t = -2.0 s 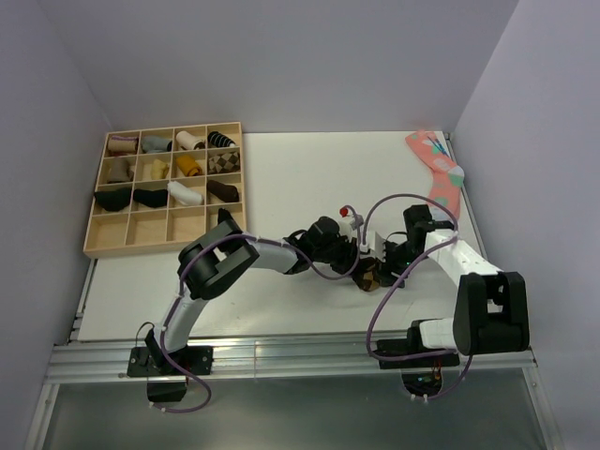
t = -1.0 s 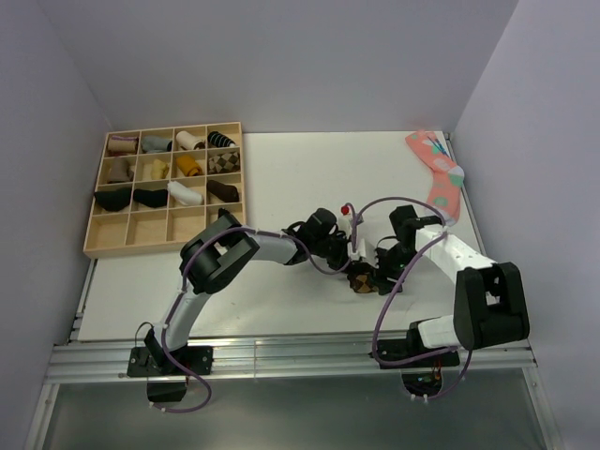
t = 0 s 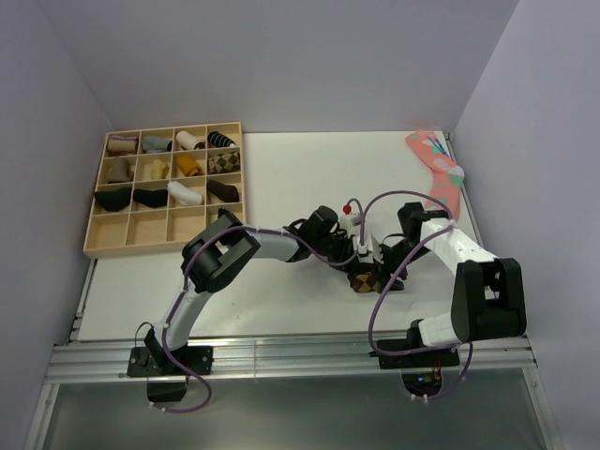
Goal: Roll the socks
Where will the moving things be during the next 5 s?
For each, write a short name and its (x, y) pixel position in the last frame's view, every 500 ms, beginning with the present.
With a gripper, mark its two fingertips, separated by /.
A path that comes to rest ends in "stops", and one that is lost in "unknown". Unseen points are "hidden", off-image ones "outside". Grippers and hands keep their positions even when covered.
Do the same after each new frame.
robot's left gripper: (362, 276)/(362, 276) (362, 276)/(362, 276) (358, 274)/(359, 274) (339, 264)/(345, 264) (322, 269)/(331, 269) (342, 279)/(353, 277) (346, 281)/(360, 276) (347, 292)/(362, 285) (351, 288)/(364, 278) (357, 283)/(368, 272) (357, 282)/(368, 271)
robot's right gripper: (378, 292)/(375, 274) (377, 290)/(375, 275) (375, 286)/(374, 278) (372, 287)/(373, 281) (370, 288)/(372, 283) (367, 288)/(370, 286) (366, 287)/(371, 285) stops

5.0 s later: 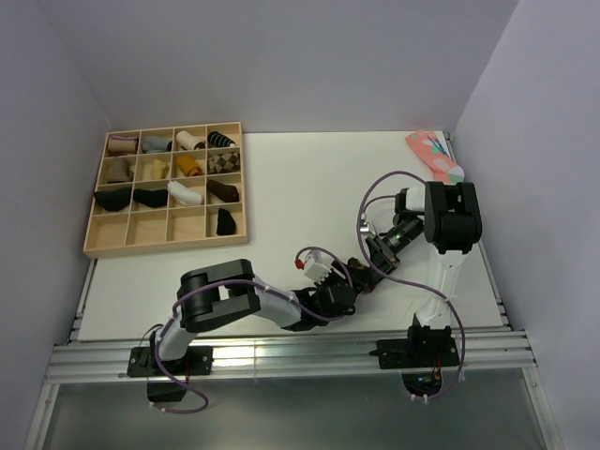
brown argyle sock roll: (362, 276) (355, 268) (350, 264) (347, 262) (345, 262) (345, 263) (345, 263) (346, 263) (343, 264) (336, 263) (309, 255)
robot's left gripper: (357, 281)/(368, 271) (349, 272)/(359, 262) (347, 268)/(357, 258) (345, 265)/(355, 254) (345, 264)/(354, 253) (346, 264)/(354, 253) (345, 263)/(353, 252) (344, 263)/(351, 252) (343, 260)/(348, 251) (339, 260)/(345, 252) (311, 263)/(318, 257)
robot's right gripper: (369, 284)/(371, 284) (364, 276)/(366, 275) (360, 271)/(362, 270) (356, 269)/(358, 267) (355, 270)/(357, 268) (354, 273)/(355, 270) (353, 273)/(355, 269) (352, 273)/(354, 268) (349, 275)/(350, 270) (344, 279)/(348, 271) (340, 262)/(349, 252)

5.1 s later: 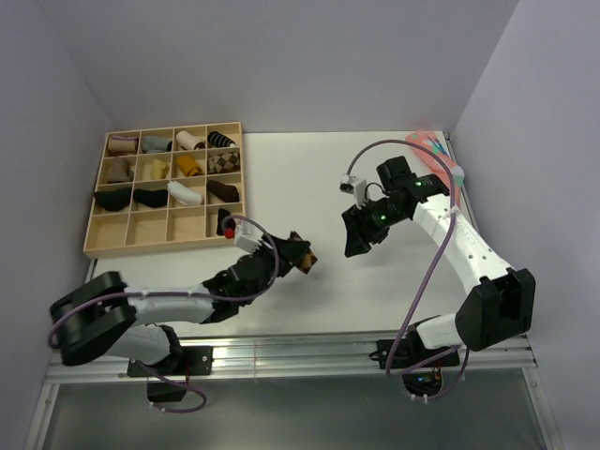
brown argyle sock roll: (301, 253) (206, 208) (194, 208) (191, 218) (188, 224) stops
robot's left gripper: (301, 246)/(307, 241) (207, 202)/(212, 195) (194, 202)/(198, 196) (195, 218)/(198, 211) (188, 220)/(193, 212) (180, 223)/(187, 214) (178, 227)/(186, 219) (180, 227)/(188, 219) stops
robot's right gripper: (346, 254)/(356, 245) (363, 237)/(373, 229) (366, 241)/(375, 232) (367, 245)/(375, 235) (367, 245)/(375, 235) (368, 245)/(376, 235) (370, 245)/(379, 236) (372, 249)/(380, 239) stops

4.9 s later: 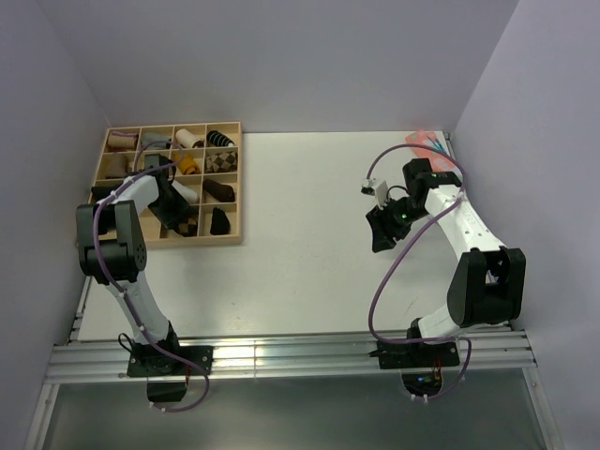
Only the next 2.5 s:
robot's left gripper: (179, 228)/(190, 220) (175, 233)/(191, 220) (167, 226)/(188, 209) (182, 177)/(208, 161) (257, 210)/(283, 212) (266, 206)/(292, 210)
robot's right gripper: (374, 250)/(382, 240) (374, 250)/(382, 240) (374, 250)/(382, 241) (372, 224)/(388, 210) (382, 197)/(412, 182) (382, 196)/(412, 183)

